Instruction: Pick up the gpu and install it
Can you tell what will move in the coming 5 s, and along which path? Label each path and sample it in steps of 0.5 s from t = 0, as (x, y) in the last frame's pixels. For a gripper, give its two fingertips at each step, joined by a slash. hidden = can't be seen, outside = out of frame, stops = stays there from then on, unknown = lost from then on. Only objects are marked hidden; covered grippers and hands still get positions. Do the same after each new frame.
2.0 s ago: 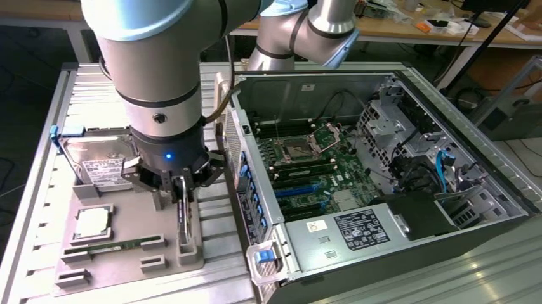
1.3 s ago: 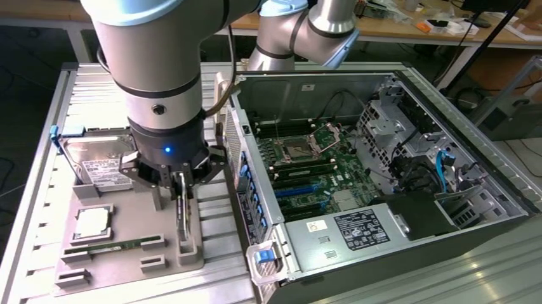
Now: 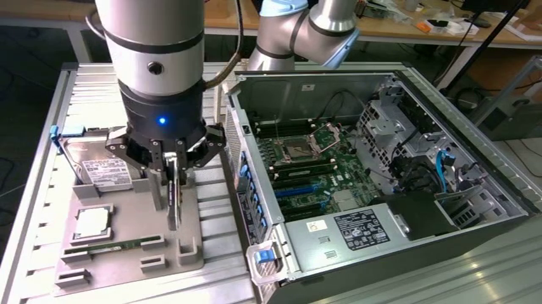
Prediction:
graphics card: (174, 193) (172, 182) (170, 171) (168, 161) (167, 150) (167, 147) (167, 147) (167, 147) (169, 147) (174, 146) (181, 145)
gripper: (181, 181)/(168, 182) (179, 172)/(166, 173) (177, 160)/(163, 160) (176, 148)/(161, 149) (174, 139)/(159, 139) (174, 133)/(158, 134) (174, 133)/(158, 133) (174, 133)/(158, 133) (174, 133)/(158, 133) (175, 133)/(160, 133) (185, 132)/(169, 132)

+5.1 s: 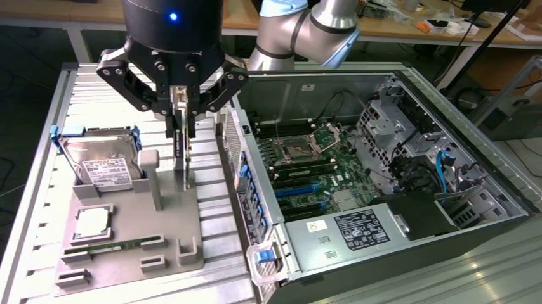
graphics card: (182, 145) (190, 145) (197, 144) (203, 144) (209, 143) (215, 142) (220, 142) (223, 141) (226, 141) (229, 141) (231, 141)
gripper: (187, 132)/(171, 132) (196, 131)/(181, 132) (203, 131)/(188, 131) (210, 130)/(195, 130) (215, 130)/(201, 130) (220, 129)/(205, 129) (224, 129)/(210, 129) (228, 128)/(214, 129) (230, 128)/(216, 128) stops

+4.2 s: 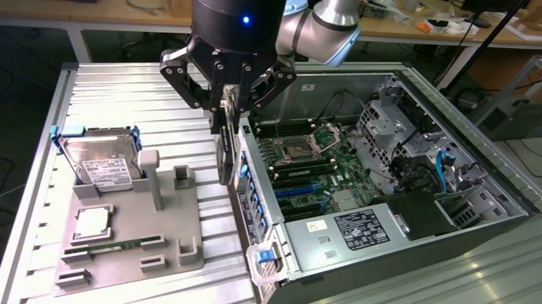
graphics card: (228, 141) (230, 141) (232, 141) (233, 140) (235, 140) (236, 140) (238, 140) (239, 139) stops
gripper: (230, 128)/(217, 128) (232, 128)/(218, 128) (234, 128)/(220, 128) (236, 128)/(222, 128) (238, 128)/(224, 128) (239, 127)/(225, 128) (240, 127)/(227, 128) (242, 127)/(228, 127) stops

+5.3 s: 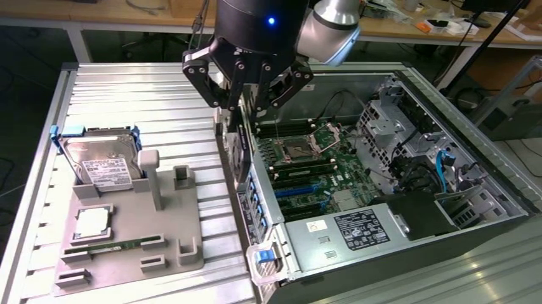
graphics card: (244, 139) (250, 138) (257, 138) (264, 137) (270, 136) (277, 136) (283, 135) (289, 134) (296, 133) (301, 132) (306, 132)
gripper: (247, 127)/(233, 127) (251, 126)/(238, 127) (258, 126)/(245, 126) (264, 125)/(251, 125) (270, 125)/(258, 125) (277, 124)/(265, 124) (286, 123)/(274, 123) (292, 123)/(280, 123) (297, 122)/(285, 123) (302, 122)/(291, 122) (307, 121)/(296, 122)

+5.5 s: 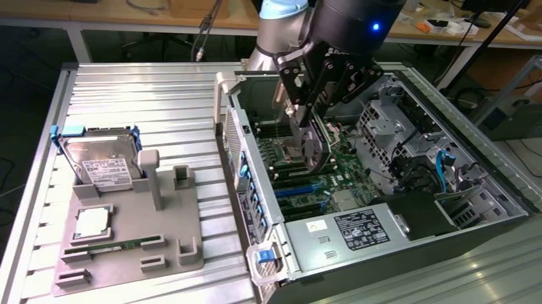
graphics card: (310, 131) (314, 130) (317, 130) (321, 129) (326, 128) (330, 127) (334, 127) (338, 127) (341, 126) (345, 126) (348, 125)
gripper: (312, 121)/(300, 122) (316, 121)/(305, 121) (320, 120)/(309, 121) (324, 120)/(313, 120) (330, 119)/(319, 120) (335, 119)/(325, 119) (339, 119)/(329, 119) (343, 118)/(332, 119) (347, 118)/(337, 119) (350, 118)/(340, 118) (354, 117)/(344, 118)

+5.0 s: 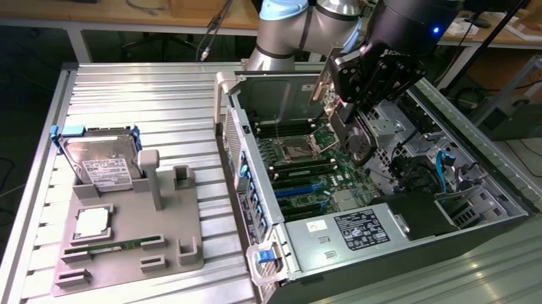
gripper: (354, 117)/(344, 118) (358, 117)/(348, 118) (361, 117)/(352, 117) (366, 116)/(356, 117) stops

